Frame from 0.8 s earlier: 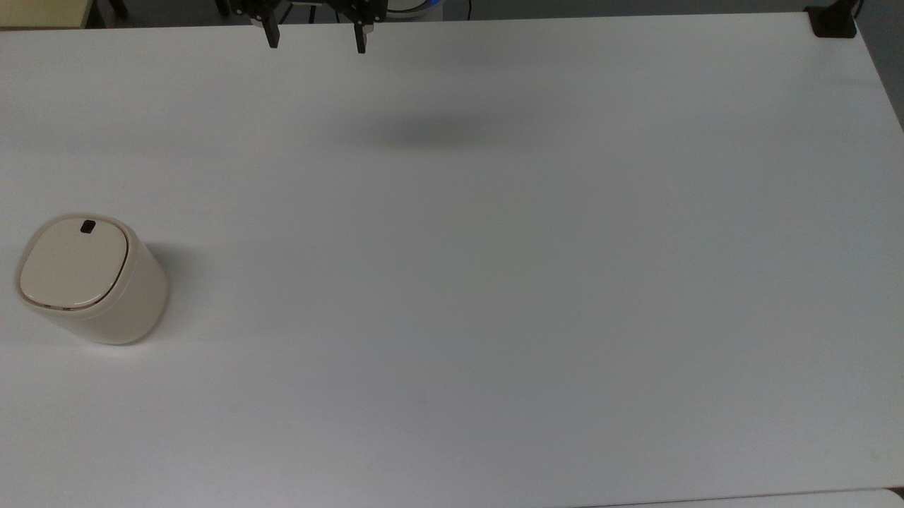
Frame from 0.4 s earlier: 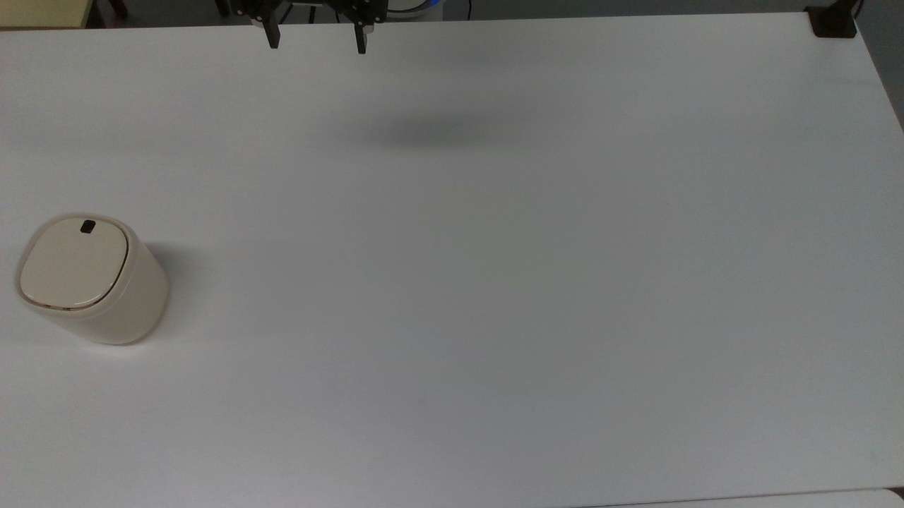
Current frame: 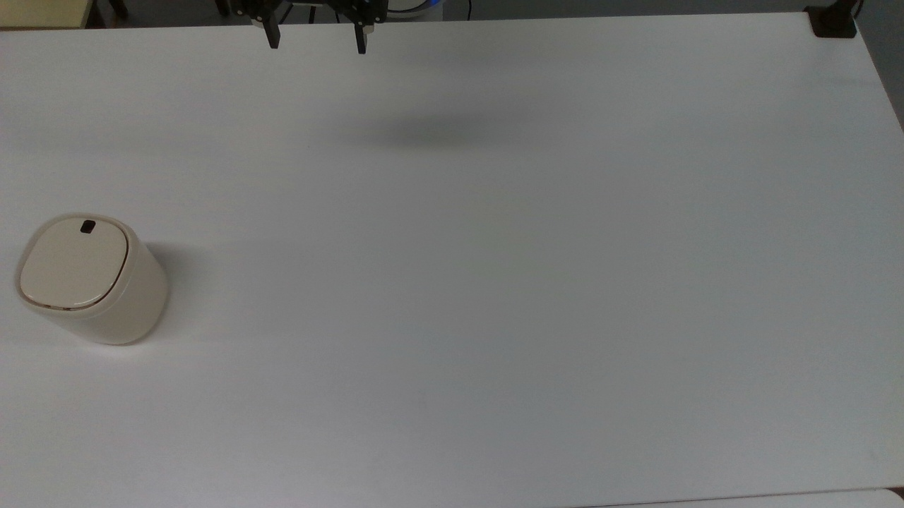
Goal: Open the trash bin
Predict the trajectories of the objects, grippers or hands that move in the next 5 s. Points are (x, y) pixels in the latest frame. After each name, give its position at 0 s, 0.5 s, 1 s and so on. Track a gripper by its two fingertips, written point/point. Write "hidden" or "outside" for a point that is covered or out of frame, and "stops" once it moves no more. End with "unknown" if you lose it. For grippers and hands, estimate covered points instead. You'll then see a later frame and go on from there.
gripper: (279, 43)/(359, 49) (275, 43)/(356, 48) (248, 45)/(329, 41) (190, 70)/(236, 73) (137, 152)/(138, 152) (78, 196)/(78, 196) (69, 220)/(69, 221) (79, 230)/(79, 230) (75, 238)/(75, 239) (49, 182)/(49, 183) (153, 101)/(164, 107)

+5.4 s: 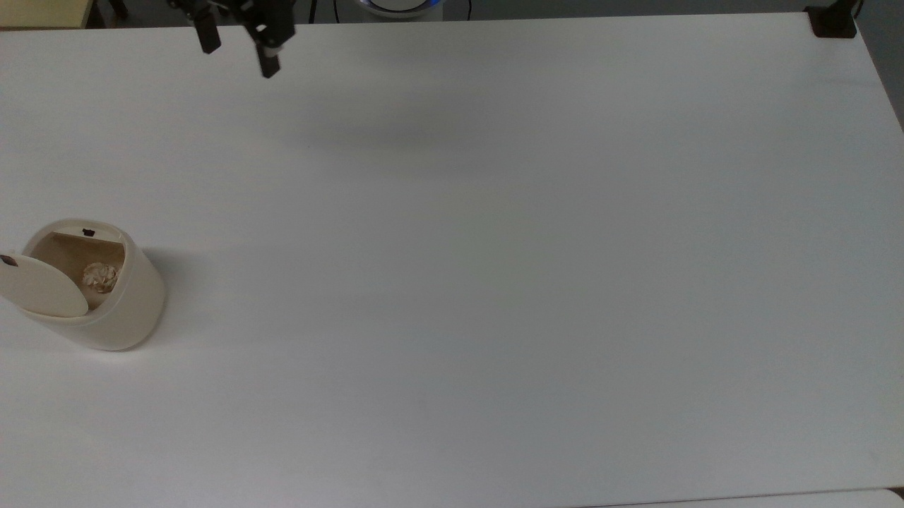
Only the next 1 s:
gripper: (214, 51)/(269, 74) (286, 52)/(357, 74) (285, 67)/(365, 74)

